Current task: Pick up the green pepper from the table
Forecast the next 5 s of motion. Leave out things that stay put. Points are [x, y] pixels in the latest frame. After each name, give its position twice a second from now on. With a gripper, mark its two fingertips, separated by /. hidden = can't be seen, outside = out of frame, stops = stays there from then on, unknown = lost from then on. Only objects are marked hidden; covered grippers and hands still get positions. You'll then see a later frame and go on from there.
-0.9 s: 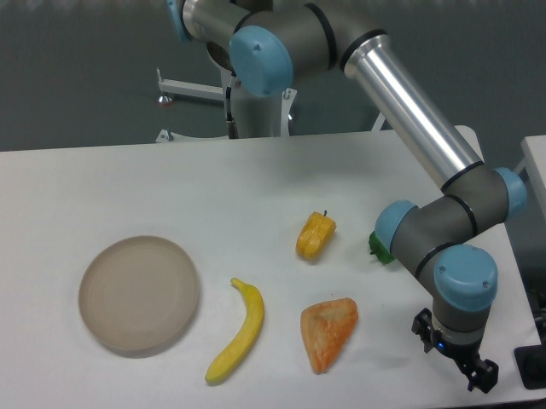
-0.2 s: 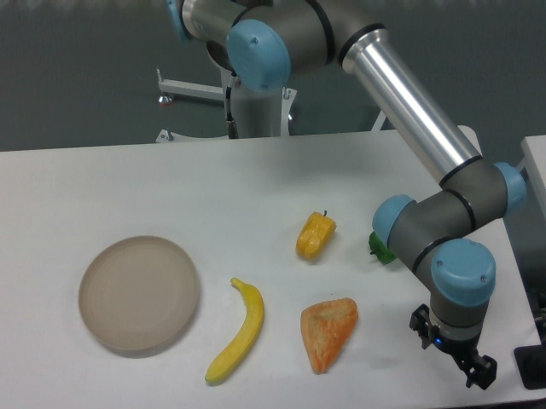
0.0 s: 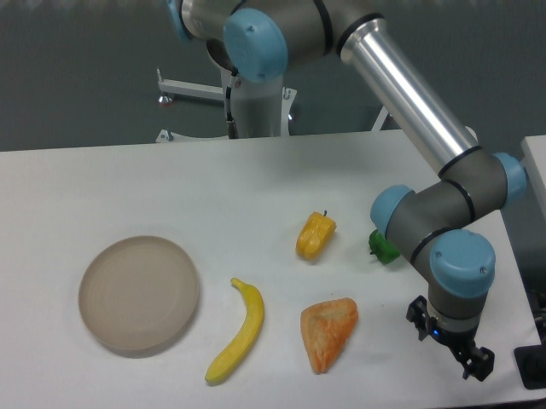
green pepper: [392, 241] [392, 241] [392, 241] [392, 241] [392, 241] [392, 241] [392, 241] [391, 241] [390, 241] [398, 248] [425, 268]
gripper: [468, 373]/[426, 338] [450, 333]/[411, 297] [437, 273]/[403, 237] [427, 257]/[395, 223] [421, 252]/[390, 218] [415, 252]/[385, 218] [411, 251]/[381, 217] [408, 252]/[378, 219] [403, 249]/[382, 225] [406, 248]/[392, 232] [439, 273]/[422, 256]

